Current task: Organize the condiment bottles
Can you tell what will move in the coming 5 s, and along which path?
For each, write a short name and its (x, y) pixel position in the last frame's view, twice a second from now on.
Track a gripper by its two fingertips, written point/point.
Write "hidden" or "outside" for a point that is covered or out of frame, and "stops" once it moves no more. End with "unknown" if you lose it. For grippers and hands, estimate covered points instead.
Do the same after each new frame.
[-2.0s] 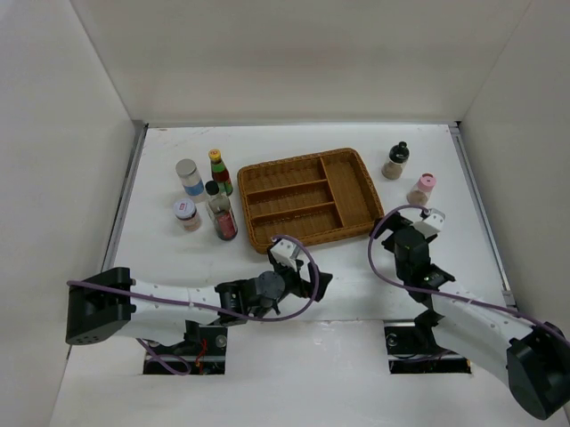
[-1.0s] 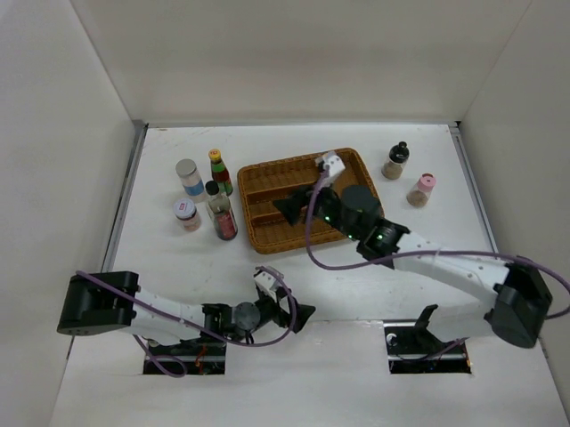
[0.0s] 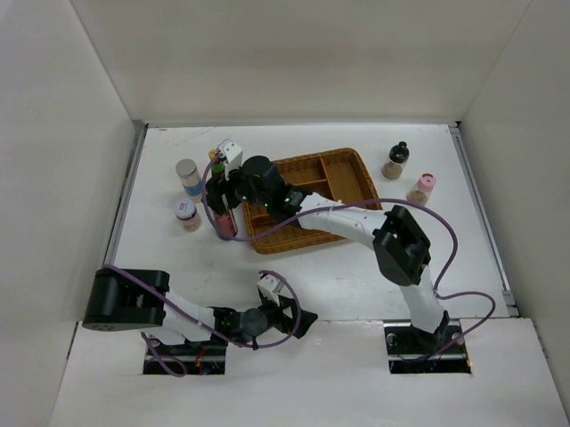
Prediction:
tall clear bottle with red label: (221, 212) (240, 196) (298, 135) (330, 141) (343, 146) stops
robot's left gripper: (294, 300)/(317, 314) (295, 299)/(318, 313) (293, 287)/(316, 298) (284, 273)/(308, 280) (282, 271)/(306, 278) (282, 271)/(306, 278) (283, 268)/(307, 277) (290, 256)/(308, 273) (273, 233)/(291, 249) (271, 227)/(287, 249) (280, 232)/(296, 255)
robot's right gripper: (203, 200)/(217, 186) (203, 187)/(212, 180) (296, 99)/(308, 96) (347, 97)/(359, 96) (340, 120)/(351, 118) (339, 117)/(352, 117) (345, 114)/(369, 114) (392, 143)/(417, 153) (392, 145)/(415, 154) (397, 150)/(415, 157) (361, 163)/(381, 167)

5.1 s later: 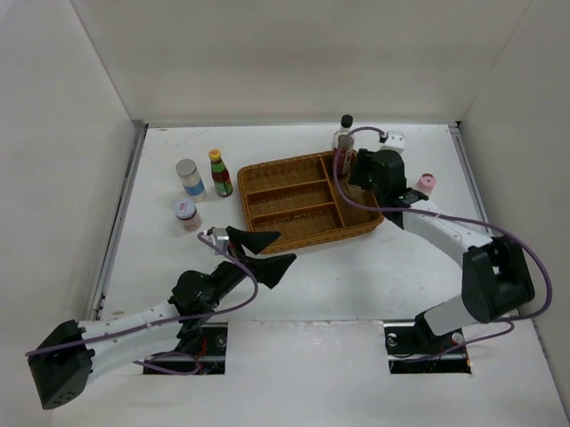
pink-capped shaker: (421, 190) (421, 190) hidden (416, 188) (386, 182) (354, 206) stops
robot's left gripper: (279, 232)/(295, 253) (278, 231)/(295, 250) (278, 231)/(296, 250) (279, 231)/(297, 250) (278, 230)/(296, 249) (261, 213)/(285, 221) (220, 177)/(244, 170) (203, 164)/(228, 154) (207, 159)/(231, 153) (209, 158)/(219, 156) (213, 151)/(224, 149)
robot's right gripper: (354, 168)/(373, 172) (342, 169)/(367, 172) (417, 167)/(444, 181) (422, 173)/(436, 181) (387, 164)/(403, 170) (353, 193)/(369, 195) (346, 197)/(375, 201) (373, 205)/(385, 209) (359, 206)/(379, 211) stops

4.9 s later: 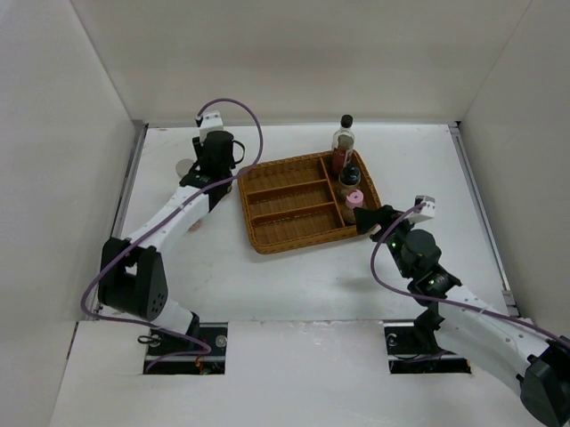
yellow-capped sauce bottle: (220, 173) (267, 154) (310, 157) hidden (315, 160) stops
robot's left gripper: (211, 156)/(221, 154) (258, 118)/(270, 117) (301, 134)/(312, 135) (312, 145)/(323, 147) (305, 144)/(330, 148) (232, 139)/(262, 135) (179, 173)/(208, 162) (177, 178)/(202, 167) (179, 172)/(195, 164) (219, 137)/(239, 131) (277, 141)/(296, 140)

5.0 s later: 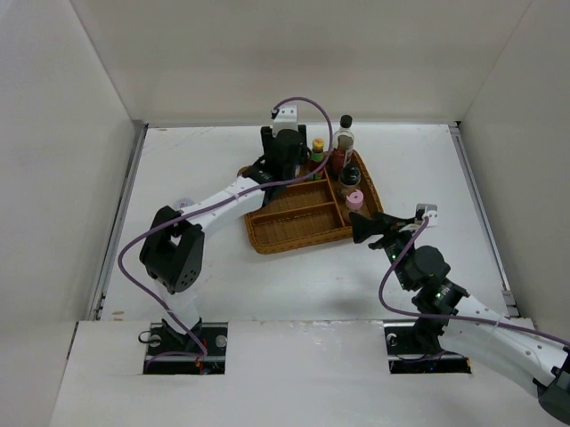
short white-lidded jar: (187, 214) (187, 214) (187, 214) hidden hidden hidden hidden hidden hidden hidden (259, 177)
robot's left gripper: (278, 143)/(297, 142) (280, 156)/(298, 156) (267, 159)/(297, 158) (191, 197)/(222, 185) (169, 222)/(196, 206) (173, 215)/(192, 203) (179, 209)/(197, 199) (227, 161)/(247, 154) (246, 173)/(265, 169) (241, 176)/(271, 169) (206, 200)/(234, 187)
robot's right gripper: (351, 212)/(374, 211) (352, 211)/(374, 211) (352, 211)/(375, 211) (351, 211)/(374, 211) (348, 212)/(372, 212) (346, 214)/(370, 213) (346, 213)/(370, 213) (344, 214)/(369, 214) (345, 214)/(369, 213) (347, 212)/(371, 212) (364, 213)/(365, 213)

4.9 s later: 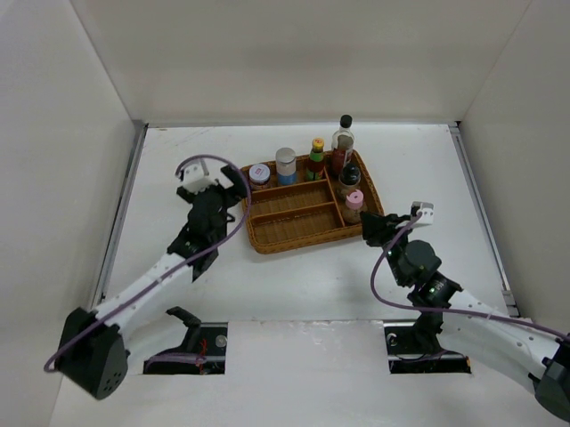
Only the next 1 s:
robot's left gripper: (212, 184)/(242, 172) (194, 236)/(219, 218) (196, 245)/(219, 227)
robot's right gripper: (361, 211)/(365, 212) (386, 217)/(387, 218) (403, 217)/(411, 223)

